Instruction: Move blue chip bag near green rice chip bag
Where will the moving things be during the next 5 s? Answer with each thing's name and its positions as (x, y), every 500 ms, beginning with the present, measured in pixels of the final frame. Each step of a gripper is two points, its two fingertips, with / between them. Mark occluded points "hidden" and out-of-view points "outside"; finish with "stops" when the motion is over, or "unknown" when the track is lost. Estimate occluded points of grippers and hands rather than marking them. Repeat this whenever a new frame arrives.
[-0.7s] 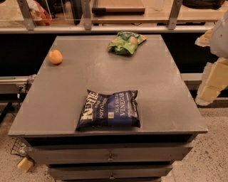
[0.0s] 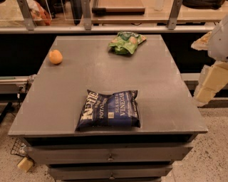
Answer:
blue chip bag: (109, 110) (109, 110) (109, 110) (109, 110) (110, 108) (110, 105) (111, 102) (124, 92) (144, 75) (150, 62) (148, 46)
robot gripper: (197, 104)/(192, 46) (178, 109)/(174, 60) (162, 115)/(159, 72) (146, 122)/(145, 80) (138, 119)/(139, 86) (134, 112)/(137, 90) (131, 105)/(134, 93) (142, 93)/(145, 86) (161, 73)/(164, 67) (166, 59)/(169, 54) (163, 45)/(165, 40)

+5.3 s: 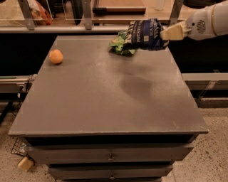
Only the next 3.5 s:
blue chip bag: (146, 35) (147, 26) (150, 27) (150, 33) (150, 36) (152, 41) (153, 42) (154, 43)
robot gripper: (161, 35)/(163, 31) (161, 26)/(163, 23) (162, 27)/(164, 24) (164, 34)/(166, 31) (164, 39)/(166, 36) (165, 47)/(167, 44) (163, 51)/(169, 45) (161, 53)/(170, 44)

